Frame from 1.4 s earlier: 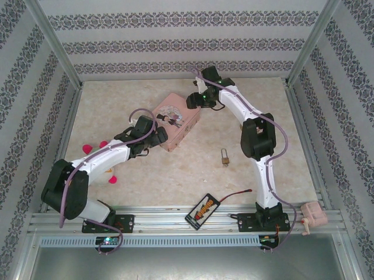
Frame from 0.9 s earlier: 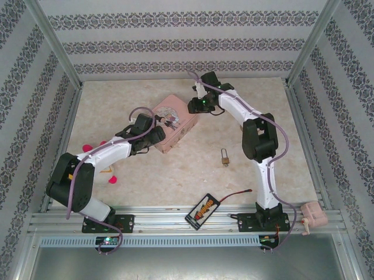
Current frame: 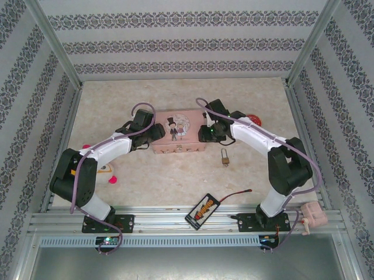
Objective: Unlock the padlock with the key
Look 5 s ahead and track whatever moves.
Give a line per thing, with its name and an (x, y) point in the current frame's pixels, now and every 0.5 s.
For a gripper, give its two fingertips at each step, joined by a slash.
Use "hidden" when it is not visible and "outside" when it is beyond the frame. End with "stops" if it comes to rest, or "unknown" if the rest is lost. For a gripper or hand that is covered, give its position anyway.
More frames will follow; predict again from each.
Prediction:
pink tin box with cartoon couple: (178, 131) (176, 136) stops
robot's left gripper: (152, 136)/(162, 132) (148, 143)/(158, 138) (136, 139)/(154, 132) (109, 137)/(130, 130) (88, 143)/(111, 136) (93, 142)/(114, 136) (100, 133)/(121, 131) (107, 132)/(127, 130) (116, 131)/(134, 133) stops
robot's right gripper: (201, 139)/(207, 139) (197, 146)/(205, 146) (199, 145)/(215, 144) (226, 135)/(248, 135) (249, 133)/(272, 137) (253, 133)/(275, 139) (250, 131)/(272, 135) (249, 128)/(270, 132) (249, 128)/(270, 131) (249, 128)/(269, 131) (240, 126)/(259, 125)

